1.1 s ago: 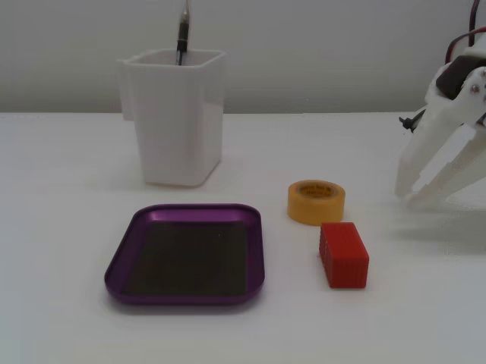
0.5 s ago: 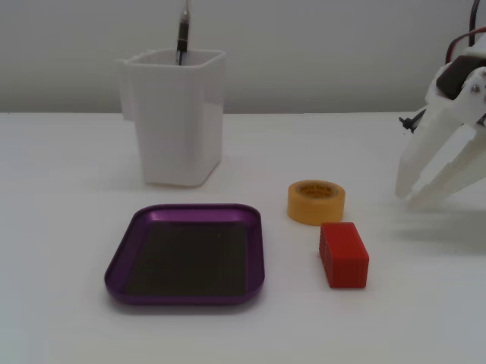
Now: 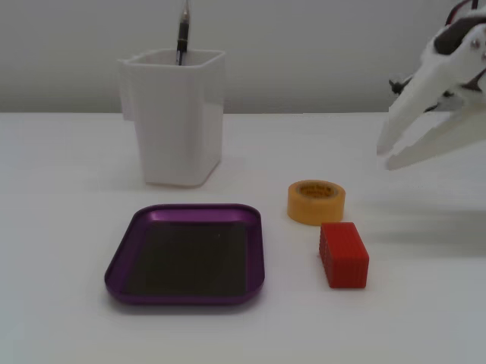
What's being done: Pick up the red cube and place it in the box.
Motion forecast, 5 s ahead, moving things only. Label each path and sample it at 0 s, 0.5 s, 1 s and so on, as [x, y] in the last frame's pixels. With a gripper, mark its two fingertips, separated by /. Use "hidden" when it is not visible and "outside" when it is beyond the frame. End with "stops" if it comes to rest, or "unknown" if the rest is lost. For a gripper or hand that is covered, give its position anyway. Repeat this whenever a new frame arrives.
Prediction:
red cube: [344, 255] [344, 255] [344, 255] [348, 243] [359, 215] [298, 220] [237, 225] [202, 237] [206, 251] [198, 254] [180, 261]
gripper: [393, 144]/[393, 144] [403, 169]/[362, 152] [397, 273]/[331, 278] [381, 269]/[344, 273] [356, 219]/[344, 219] [286, 34]/[276, 22] [198, 193]/[189, 187] [202, 259]/[191, 253] [203, 266]/[192, 261] [202, 263]/[190, 257] [203, 246]/[182, 235]

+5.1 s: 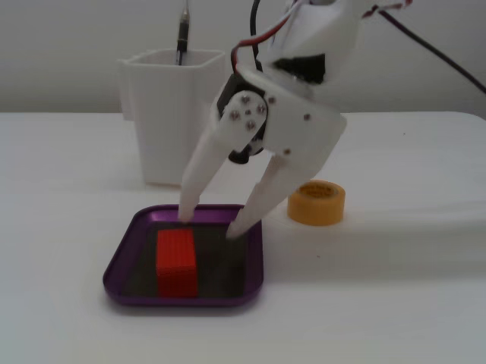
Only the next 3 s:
gripper: [217, 239]/[193, 230] outside [425, 96]/[406, 67] [431, 203]/[405, 184] [440, 219]/[438, 218] [448, 237]/[448, 237] [448, 238]/[448, 237]

